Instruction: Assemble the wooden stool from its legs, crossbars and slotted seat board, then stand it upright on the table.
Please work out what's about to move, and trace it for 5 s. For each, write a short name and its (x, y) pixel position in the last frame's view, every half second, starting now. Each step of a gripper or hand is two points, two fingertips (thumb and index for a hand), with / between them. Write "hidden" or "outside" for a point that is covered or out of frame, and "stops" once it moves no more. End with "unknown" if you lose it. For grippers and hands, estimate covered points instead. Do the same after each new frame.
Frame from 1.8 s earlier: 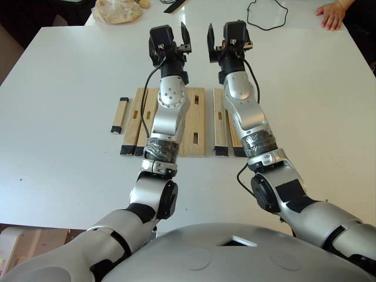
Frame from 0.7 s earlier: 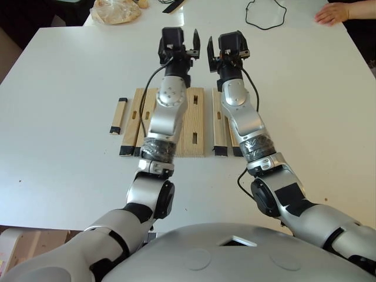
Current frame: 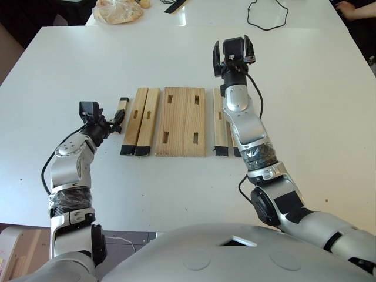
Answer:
short wooden crossbar with black ends: (120, 115) (122, 113) (121, 113) (116, 65) (111, 17) (136, 11) (167, 15) (199, 20) (201, 28) (225, 58) (242, 85)
left gripper: (100, 109)/(123, 110) (105, 115)/(126, 119) (110, 119)/(126, 122) (106, 72)/(121, 73) (103, 25)/(117, 24) (126, 21)/(139, 21) (155, 27)/(168, 29) (184, 33)/(197, 38) (186, 42)/(198, 46) (146, 23)/(163, 22) (123, 13)/(141, 9)
right gripper: (217, 41)/(246, 35) (219, 40)/(247, 35) (220, 39)/(248, 34) (212, 36)/(236, 35) (205, 33)/(224, 35) (206, 23)/(222, 25) (209, 12)/(223, 13) (211, 0)/(223, 0) (209, 0)/(218, 0) (222, 46)/(227, 38) (232, 82)/(234, 70)

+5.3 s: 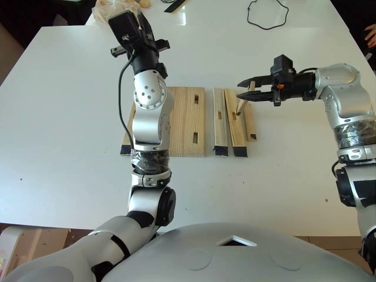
short wooden crossbar with black ends: (246, 99) (244, 99) (242, 106) (243, 107) (243, 107) (242, 108) (241, 110) (239, 109) stops
left gripper: (123, 15)/(140, 11) (129, 14)/(146, 10) (132, 13)/(150, 9) (135, 12)/(152, 8) (132, 13)/(150, 8) (126, 14)/(143, 10) (119, 15)/(137, 11) (123, 15)/(142, 12) (128, 12)/(146, 8) (128, 12)/(146, 8) (91, 21)/(109, 14)
right gripper: (236, 96)/(237, 85) (235, 96)/(236, 86) (233, 106)/(233, 95) (235, 104)/(235, 94) (236, 102)/(238, 91) (235, 105)/(240, 91) (234, 107)/(241, 92) (214, 65)/(229, 55) (211, 43)/(228, 31) (207, 72)/(221, 62) (203, 126)/(214, 111)
human hand: (364, 29)/(365, 39) (358, 31)/(357, 41) (349, 28)/(351, 35) outside outside outside outside outside outside outside outside

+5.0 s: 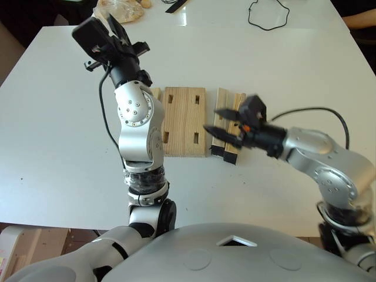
short wooden crossbar with black ends: (239, 109) (238, 109) (230, 107) (232, 105) (233, 103) (234, 79) (233, 23) (237, 7) (244, 17) (247, 26) (234, 30)
slotted wooden leg with black tip: (234, 127) (233, 127) (229, 125) (228, 121) (228, 118) (228, 96) (229, 46) (223, 34) (214, 48) (210, 63) (199, 68)
left gripper: (91, 21)/(109, 14) (82, 29)/(97, 22) (104, 32)/(121, 26) (97, 32)/(114, 26) (90, 32)/(107, 26) (100, 26)/(116, 20) (136, 11)/(149, 6) (162, 15)/(176, 9) (181, 32)/(197, 24) (189, 39)/(204, 32) (179, 39)/(191, 31)
right gripper: (203, 126)/(214, 111) (225, 149)/(238, 143) (220, 144)/(235, 140) (223, 139)/(237, 135) (227, 134)/(240, 129) (229, 110)/(240, 105) (227, 58)/(239, 52) (232, 52)/(241, 42) (241, 76)/(246, 60) (245, 92)/(246, 75) (238, 98)/(237, 80)

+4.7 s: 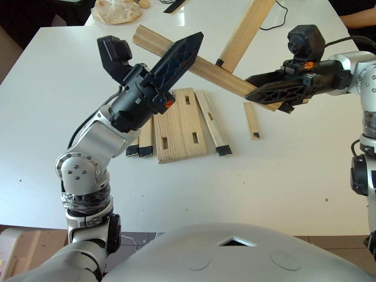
short wooden crossbar with black ends: (247, 29) (224, 31) (177, 89) (178, 105) (179, 119) (182, 123) (186, 115) (191, 109) (199, 114) stops
slotted wooden leg with black tip: (210, 70) (192, 66) (139, 100) (141, 110) (143, 119) (147, 127) (151, 113) (156, 104) (163, 116) stops
slotted wooden leg with black tip: (212, 122) (212, 122) (212, 122) (212, 122) (212, 122) (214, 123) (219, 122) (224, 121) (231, 120) (229, 120) (228, 120)
slotted wooden seat board: (177, 125) (177, 125) (177, 125) (177, 124) (178, 123) (182, 121) (190, 116) (198, 112) (204, 113) stops
left gripper: (189, 40)/(203, 33) (172, 38)/(184, 31) (142, 75)/(151, 91) (148, 89)/(154, 107) (153, 103)/(157, 123) (155, 111)/(157, 131) (147, 89)/(148, 112) (135, 74)/(137, 97) (103, 88)/(118, 96) (101, 100)/(120, 103) (100, 112)/(121, 110)
right gripper: (245, 97)/(244, 80) (233, 99)/(232, 80) (244, 43)/(257, 33) (251, 41)/(264, 35) (254, 40)/(269, 38) (250, 47)/(265, 46) (261, 54)/(275, 58) (264, 68)/(278, 72) (237, 105)/(253, 96) (231, 105)/(244, 93) (225, 106)/(235, 89)

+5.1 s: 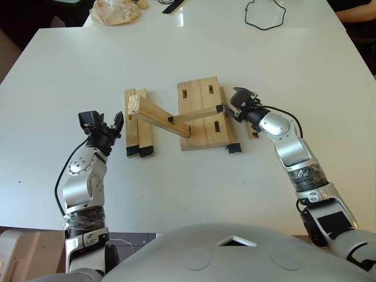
short wooden crossbar with black ends: (196, 115) (192, 115) (189, 115) (186, 116) (186, 116) (186, 116) (190, 116) stops
slotted wooden leg with black tip: (160, 117) (156, 117) (152, 116) (149, 116) (149, 116) (149, 116) (154, 116) stops
slotted wooden leg with black tip: (227, 120) (228, 120) (228, 119) (228, 119) (231, 119) (231, 119) (234, 119) stops
slotted wooden seat board: (201, 113) (199, 114) (197, 114) (195, 115) stops
left gripper: (100, 115)/(122, 112) (101, 114)/(122, 112) (102, 114)/(123, 112) (102, 114)/(123, 112) (102, 114)/(123, 112) (103, 113)/(124, 112) (104, 113)/(125, 110) (111, 116)/(129, 115) (118, 120)/(135, 122) (122, 120)/(138, 123) (118, 118)/(135, 123)
right gripper: (224, 106)/(233, 88) (223, 110)/(233, 94) (223, 113)/(233, 99) (224, 115)/(236, 102) (231, 116)/(243, 104) (229, 99)/(241, 88) (232, 100)/(245, 90) (238, 94)/(253, 85) (245, 88)/(261, 81) (250, 91)/(267, 84) (256, 89)/(274, 84)

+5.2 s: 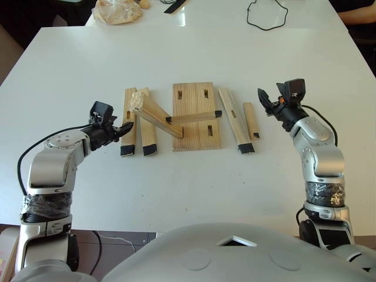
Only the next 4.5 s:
slotted wooden leg with black tip: (129, 121) (127, 120) (126, 120) (126, 120) hidden hidden hidden (172, 12) (198, 22) (210, 31)
left gripper: (116, 117)/(133, 123) (113, 127)/(130, 130) (117, 133)/(132, 135) (120, 138)/(134, 139) (112, 99)/(128, 100) (102, 50)/(120, 50) (91, 0)/(112, 0) (157, 20)/(176, 33) (173, 46)/(190, 71) (179, 58)/(194, 85)
right gripper: (258, 88)/(277, 83) (264, 96)/(283, 93) (262, 101)/(281, 99) (261, 106)/(279, 105) (263, 76)/(281, 76) (265, 38)/(284, 38) (267, 0)/(286, 0) (235, 0)/(247, 0) (235, 0)/(241, 0) (223, 0)/(227, 0)

